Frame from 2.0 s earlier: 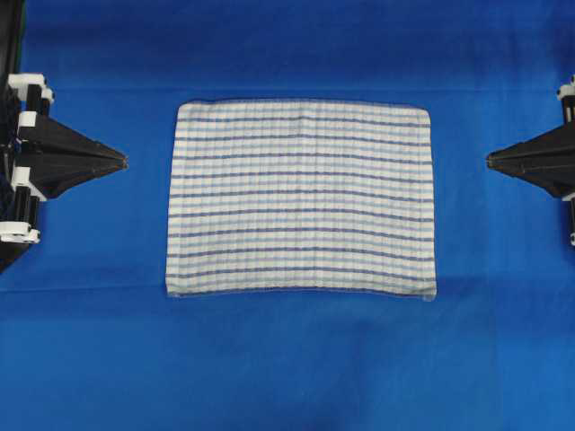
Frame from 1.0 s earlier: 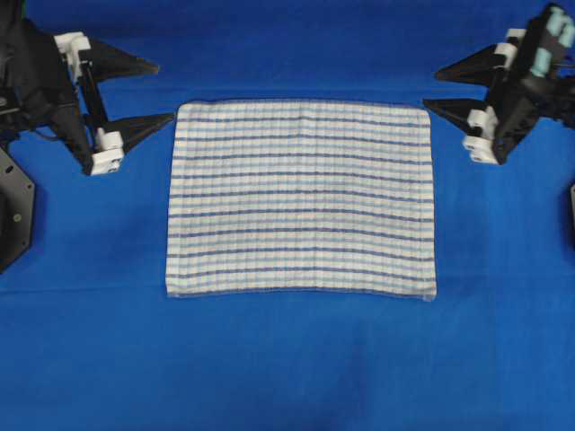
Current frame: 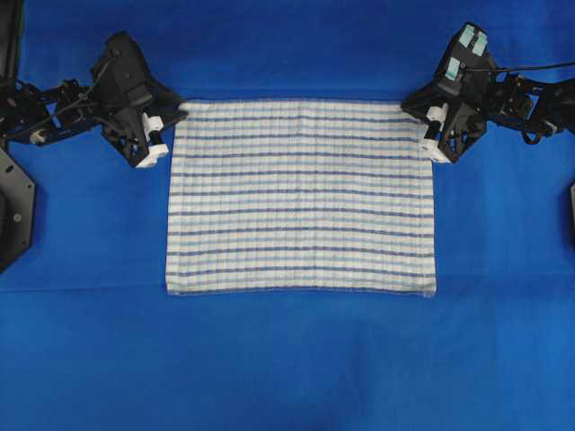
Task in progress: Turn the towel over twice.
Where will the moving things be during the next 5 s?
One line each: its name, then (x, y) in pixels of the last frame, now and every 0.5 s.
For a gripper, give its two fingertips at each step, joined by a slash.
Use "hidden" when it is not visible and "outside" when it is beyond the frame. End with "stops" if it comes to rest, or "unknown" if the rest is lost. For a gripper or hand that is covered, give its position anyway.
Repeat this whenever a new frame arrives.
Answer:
blue-striped white towel: (301, 197) (301, 194) (300, 131) (295, 58) (293, 17) (295, 26) (299, 84) (301, 128) (303, 151) (304, 158) (304, 166)
robot's left gripper: (181, 94)/(187, 108) (186, 92)/(188, 97) (191, 37)/(193, 43) outside outside outside (145, 90)/(147, 96) (163, 203)/(162, 209) (173, 220)/(172, 226) (174, 207)/(171, 237) (162, 184)/(156, 239)
robot's right gripper: (408, 117)/(417, 100) (409, 110)/(416, 96) (418, 51)/(428, 37) outside outside outside (442, 123)/(446, 103) (443, 206)/(444, 187) (433, 230)/(434, 212) (422, 239)/(425, 206) (424, 241)/(425, 185)

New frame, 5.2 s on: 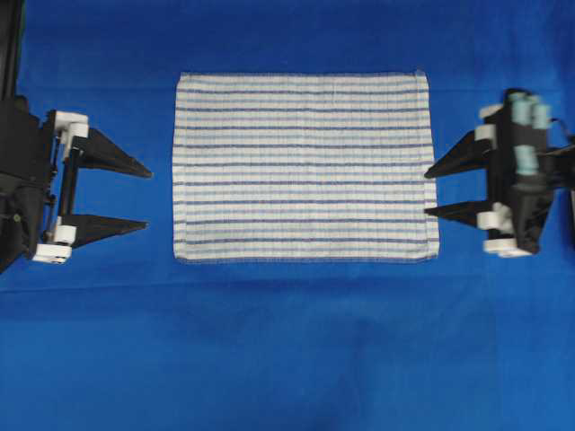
blue-striped white towel: (305, 169) (305, 169) (305, 169) (305, 168) (305, 164) (305, 160) (303, 141) (298, 68) (301, 41) (303, 37) (300, 111)
robot's left gripper: (153, 174)/(146, 231) (141, 157)/(135, 217) (160, 94)/(169, 149) (187, 65)/(205, 110) (194, 63)/(213, 102) (199, 82)/(201, 86) (204, 50)/(206, 54) outside outside outside (177, 121)/(178, 127)
robot's right gripper: (429, 224)/(430, 164) (444, 204)/(445, 140) (424, 130)/(443, 78) (413, 98)/(437, 57) (410, 107)/(434, 70) (416, 93)/(425, 80) (414, 76)/(423, 63) outside outside (446, 3)/outside (435, 130)/(440, 111)

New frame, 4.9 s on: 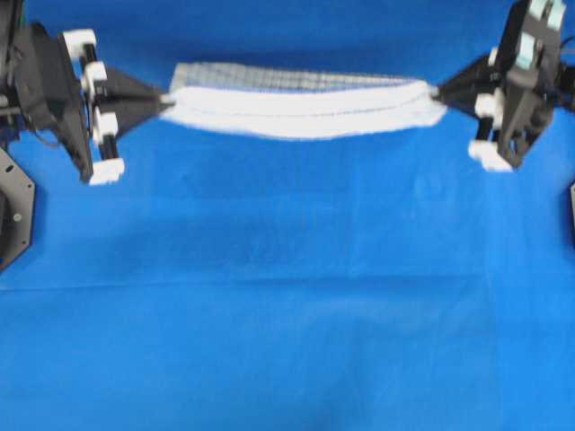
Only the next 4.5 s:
blue-striped white towel: (301, 101) (298, 144) (298, 166) (297, 173) (297, 185) stops
robot's left gripper: (176, 93)/(177, 99) (186, 209)/(185, 215) (196, 249)/(195, 254) (193, 249)/(192, 255) (199, 222)/(187, 280) (185, 207)/(171, 270) (127, 154)/(118, 222) (95, 143)/(93, 206) stops
robot's right gripper: (434, 103)/(441, 84) (431, 204)/(434, 186) (427, 241)/(428, 223) (420, 256)/(421, 237) (418, 272)/(419, 219) (431, 248)/(427, 185) (488, 196)/(489, 127) (508, 175)/(517, 116) (502, 177)/(510, 121) (502, 178)/(510, 122)

